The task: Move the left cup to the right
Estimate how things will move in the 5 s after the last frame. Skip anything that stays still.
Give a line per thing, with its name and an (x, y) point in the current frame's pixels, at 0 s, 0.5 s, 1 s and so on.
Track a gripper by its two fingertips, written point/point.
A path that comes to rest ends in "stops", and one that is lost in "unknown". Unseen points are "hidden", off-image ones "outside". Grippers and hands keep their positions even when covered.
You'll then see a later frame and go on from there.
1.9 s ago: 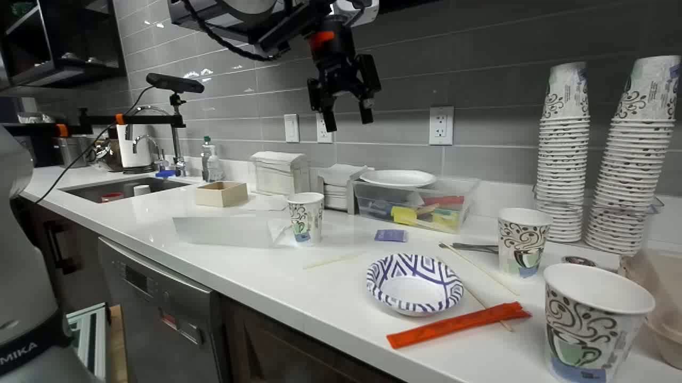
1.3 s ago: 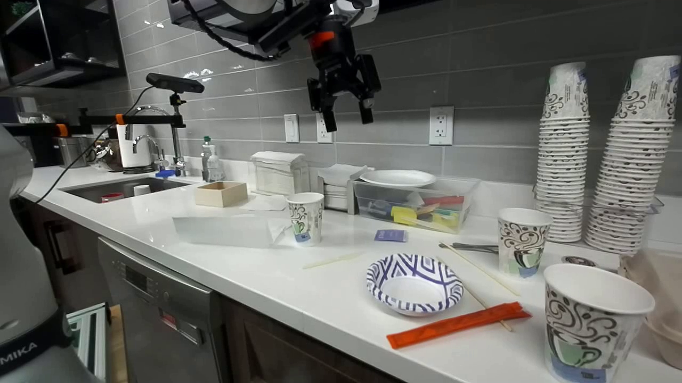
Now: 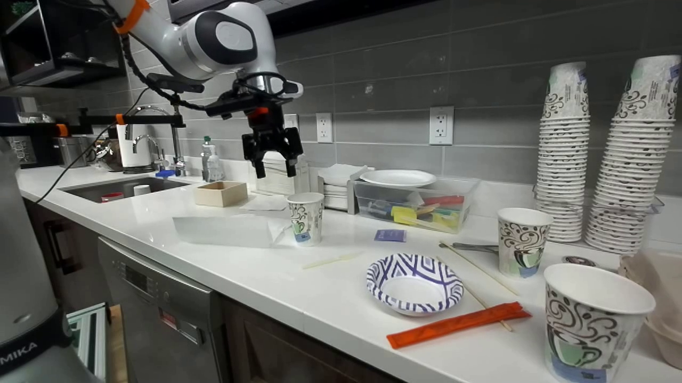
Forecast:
patterned paper cup: (306, 219) (306, 219) (306, 219) (306, 219) (307, 217) (325, 201) (358, 193) (389, 194) (403, 194) (417, 194) (437, 191)
gripper: (292, 175)/(263, 177) (299, 192)/(269, 195) (302, 202)/(274, 206) (296, 212)/(285, 213) (292, 210)/(291, 210) (313, 192)/(312, 193) (345, 186)/(344, 186) (379, 185)/(378, 186) (400, 186)/(398, 186) (398, 186)/(397, 187) (411, 189)/(410, 189)

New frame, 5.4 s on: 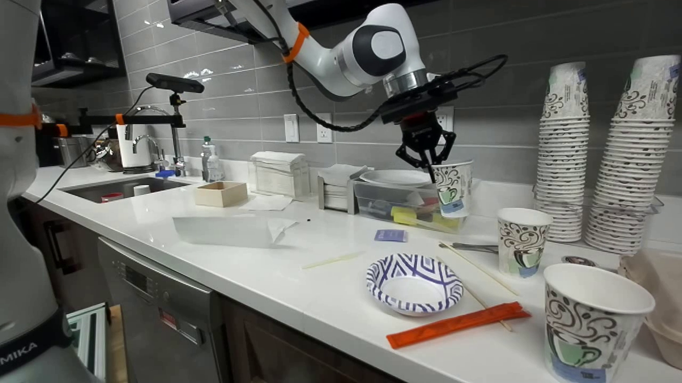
patterned paper cup: (453, 188) (462, 187) (471, 186) (480, 197) (490, 202) (498, 209) stops
gripper: (437, 181)/(435, 181) (455, 177)/(454, 177) (456, 177)/(455, 178) (466, 192)/(465, 193) (479, 195)/(478, 195) (487, 204)/(486, 204) (489, 208)/(483, 211) (498, 181)/(470, 187) (506, 147)/(464, 154) (486, 153)/(445, 153) (478, 137)/(435, 140)

